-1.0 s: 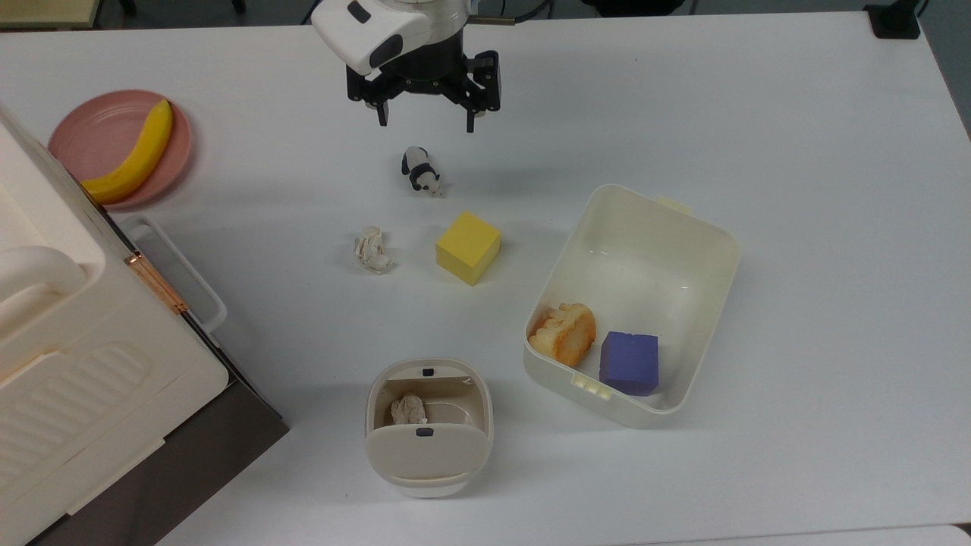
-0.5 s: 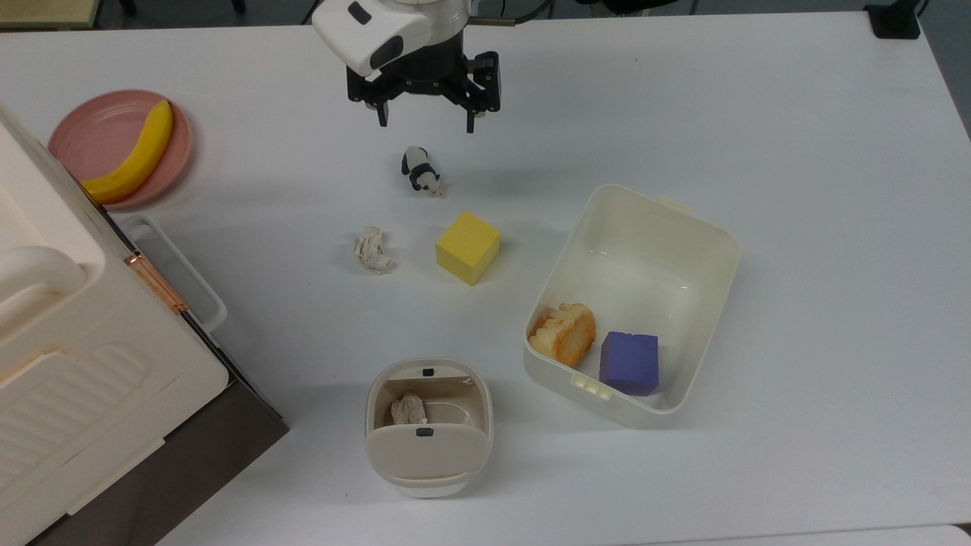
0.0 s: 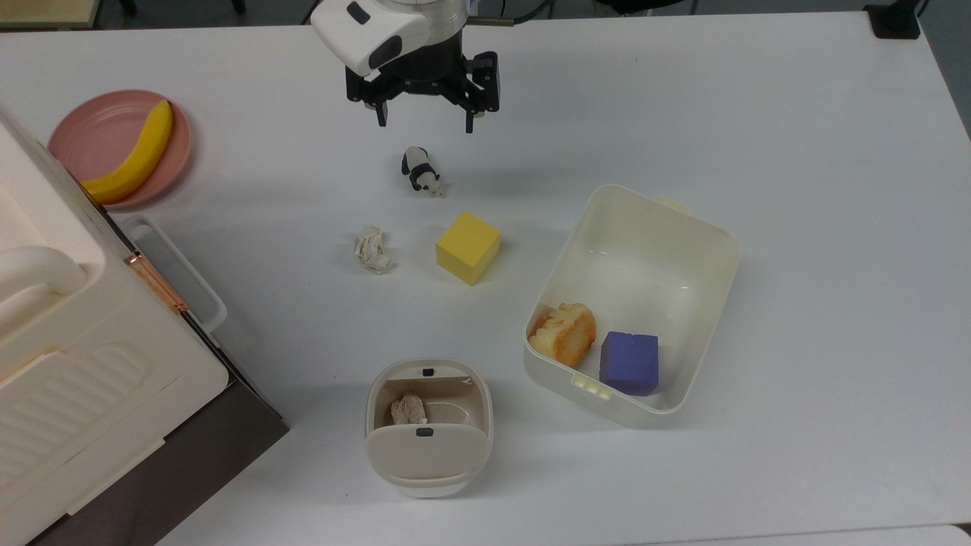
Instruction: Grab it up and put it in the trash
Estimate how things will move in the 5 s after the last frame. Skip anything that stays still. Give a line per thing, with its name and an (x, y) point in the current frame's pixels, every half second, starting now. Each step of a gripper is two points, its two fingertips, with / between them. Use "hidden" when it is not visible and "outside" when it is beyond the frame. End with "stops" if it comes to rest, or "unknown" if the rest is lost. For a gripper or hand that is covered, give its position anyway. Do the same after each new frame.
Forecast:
crumpled white paper ball: (372, 249) (372, 249) (372, 249) (372, 249) (372, 249) (371, 251) (367, 264) (364, 326) hidden (413, 409) (413, 409)
gripper: (386, 119)/(465, 125) (385, 124)/(465, 130) (381, 144)/(459, 150) (335, 190)/(408, 193) (342, 241)/(404, 243) (358, 252)/(379, 251) (365, 245)/(367, 244) (364, 311)/(365, 312) (415, 352)/(451, 361) (380, 241)/(457, 264) (392, 113)/(472, 125)

